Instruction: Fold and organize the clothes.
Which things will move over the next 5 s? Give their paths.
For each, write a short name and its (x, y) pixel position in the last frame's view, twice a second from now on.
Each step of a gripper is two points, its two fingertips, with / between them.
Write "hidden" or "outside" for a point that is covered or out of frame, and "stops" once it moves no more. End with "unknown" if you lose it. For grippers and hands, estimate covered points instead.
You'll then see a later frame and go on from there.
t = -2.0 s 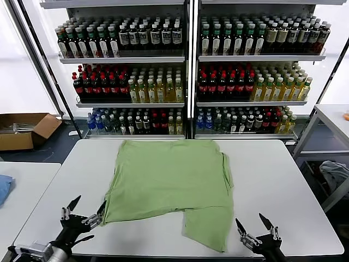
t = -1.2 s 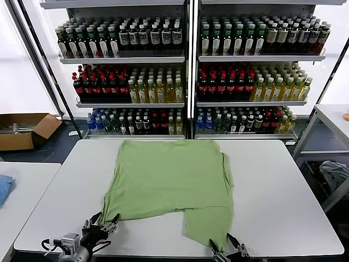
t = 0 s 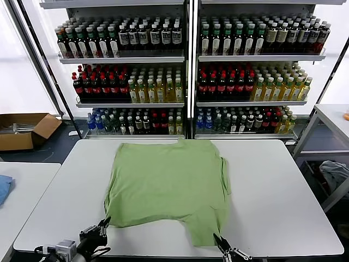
green shirt: (171, 185) (171, 188) (171, 190) (171, 187) (170, 184) (170, 181) (170, 181) (170, 185) (170, 196) (169, 204) (168, 210)
robot's left gripper: (107, 218)/(108, 219) (98, 227)/(99, 228) (106, 206)/(107, 206) (114, 185)/(115, 185) (101, 183)/(110, 184) (91, 198)/(112, 198) (101, 201)/(111, 201) (104, 206)/(105, 206) (97, 223)/(99, 223) (86, 228)/(94, 228) (82, 205)/(104, 208)
robot's right gripper: (218, 238)/(217, 239) (229, 237)/(227, 237) (231, 200)/(230, 201) (224, 178)/(223, 179) (227, 180)/(217, 182) (233, 201)/(215, 205) (227, 207)/(221, 208) (230, 211)/(229, 212) (239, 234)/(237, 234) (246, 225)/(235, 227) (241, 179)/(221, 183)

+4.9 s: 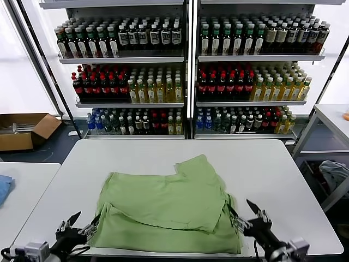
green shirt: (168, 210) (168, 210) (168, 210) (168, 210) (168, 210) (168, 210) (167, 207) (167, 207) (167, 217) (168, 223) (168, 224)
robot's left gripper: (81, 210)/(101, 212) (95, 185)/(114, 188) (100, 172)/(117, 174) (103, 170)/(120, 171) (109, 175)/(118, 175) (113, 174)/(114, 174) (111, 162)/(111, 162) (108, 166)/(109, 166) (102, 187)/(104, 187) (92, 201)/(98, 202) (80, 205)/(100, 206)
robot's right gripper: (244, 187)/(224, 192) (227, 156)/(210, 159) (214, 151)/(199, 154) (209, 157)/(195, 160) (202, 160)/(197, 162) (198, 159)/(197, 160) (204, 150)/(203, 151) (220, 158)/(219, 158) (228, 192)/(227, 193) (241, 205)/(235, 206) (270, 200)/(252, 201)

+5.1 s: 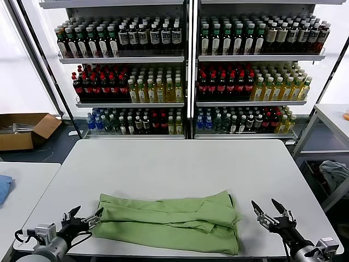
green shirt: (168, 224) (170, 224) (167, 224) (149, 221) (127, 217) (113, 215) (127, 219) (133, 221) (133, 221) (134, 221) (125, 218)
robot's left gripper: (82, 208)/(103, 209) (99, 219)/(109, 219) (101, 217)/(103, 217) (45, 195)/(46, 195) (38, 179)/(39, 179) (106, 190)/(107, 190) (149, 214)/(151, 214) (144, 201)/(159, 204) (100, 194)/(120, 193) (97, 206)/(115, 204) (110, 210)/(116, 209)
robot's right gripper: (273, 200)/(253, 201) (279, 198)/(258, 199) (281, 196)/(260, 196) (281, 191)/(260, 192) (278, 191)/(257, 192) (281, 192)/(260, 192) (279, 191)/(258, 191) (274, 190)/(253, 191) (268, 189)/(247, 190) stops

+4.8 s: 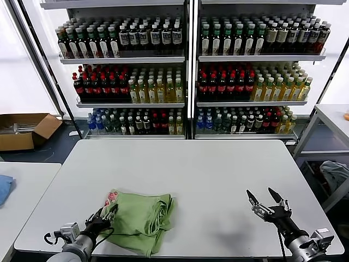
green shirt: (136, 221) (108, 213) (85, 206) (88, 203) (91, 200) (119, 201) (137, 205) (141, 207) (141, 207) (156, 207) (179, 206)
robot's left gripper: (107, 210)/(118, 208) (106, 205)/(108, 205) (37, 189)/(40, 188) outside/(1, 171) (86, 184)/(88, 183) (138, 185)/(141, 184) (145, 182)/(159, 181) (111, 175)/(133, 171) (82, 169)/(105, 164) (62, 168)/(85, 161) (58, 169)/(81, 162)
robot's right gripper: (268, 189)/(247, 190) (268, 188)/(247, 189) (265, 186)/(245, 187) (268, 187)/(248, 188) (270, 188)/(250, 188) (266, 191)/(245, 192) (247, 191)/(226, 193) (199, 200)/(181, 206) (176, 209)/(166, 214) (184, 209)/(183, 210) (224, 201)/(220, 203)

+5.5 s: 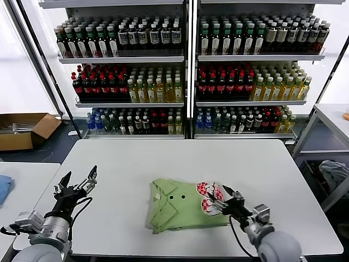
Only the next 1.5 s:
robot's right gripper: (223, 187)/(208, 193) (200, 192)/(182, 200) (224, 176)/(203, 182) (267, 181)/(243, 184)

